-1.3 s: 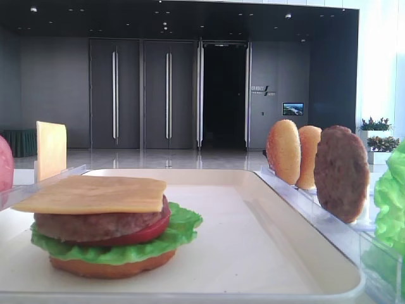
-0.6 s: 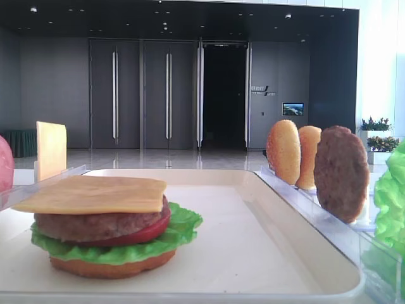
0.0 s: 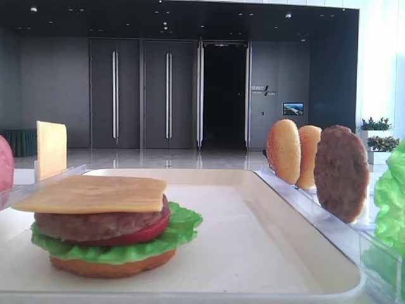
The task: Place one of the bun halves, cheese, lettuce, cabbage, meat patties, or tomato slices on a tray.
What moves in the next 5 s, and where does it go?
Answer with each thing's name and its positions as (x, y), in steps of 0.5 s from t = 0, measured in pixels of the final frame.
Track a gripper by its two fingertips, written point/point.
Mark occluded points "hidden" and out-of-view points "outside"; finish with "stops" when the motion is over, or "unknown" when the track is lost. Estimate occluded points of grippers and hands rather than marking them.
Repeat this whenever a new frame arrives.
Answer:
black two-finger gripper: outside outside outside (273, 39)/(306, 45) (268, 61)/(302, 67) (263, 83)/(297, 91) (257, 106)/(293, 114) (258, 111)/(295, 118) (260, 114)/(297, 121) (261, 118)/(299, 124) (258, 128)/(298, 131)

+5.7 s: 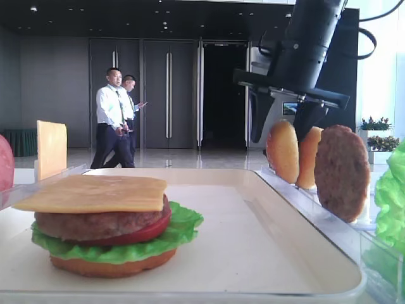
sesame top bun half: (282, 153) (284, 153) (287, 140) (298, 75) (310, 27) (315, 25) hidden hidden hidden hidden (161, 1)
black two-finger gripper: (254, 142)/(297, 142) (264, 145)/(299, 142) (273, 134)/(303, 127) (282, 65)/(314, 59) (293, 13)/(327, 7) (297, 11)/(333, 4) outside outside outside outside outside

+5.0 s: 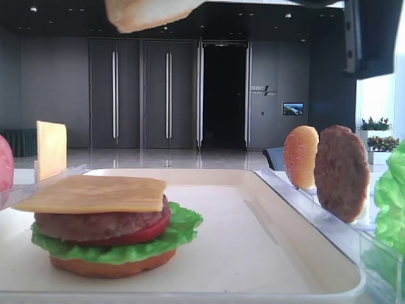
sesame top bun half: (161, 1) (126, 53) (123, 98) (89, 112) (95, 129) (100, 142) (101, 147) (110, 155) (123, 157) (128, 162) (130, 169)
black two-finger gripper: outside (134, 10)/(146, 65) (117, 50)/(138, 109) (81, 64)/(106, 120) (86, 85)/(111, 137) (88, 99)/(115, 151) (85, 92)/(119, 157) (95, 113)/(135, 171) (112, 120)/(155, 172) (121, 118)/(170, 167) (127, 116)/(182, 163)

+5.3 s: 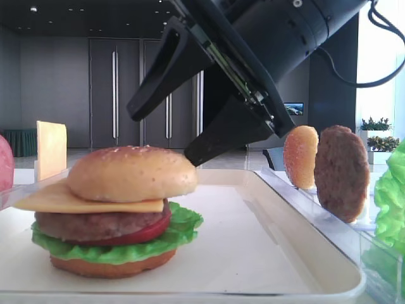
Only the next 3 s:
black two-finger gripper: (131, 114)/(190, 160) (166, 99)/(219, 136) (187, 91)/(237, 122) outside outside outside outside

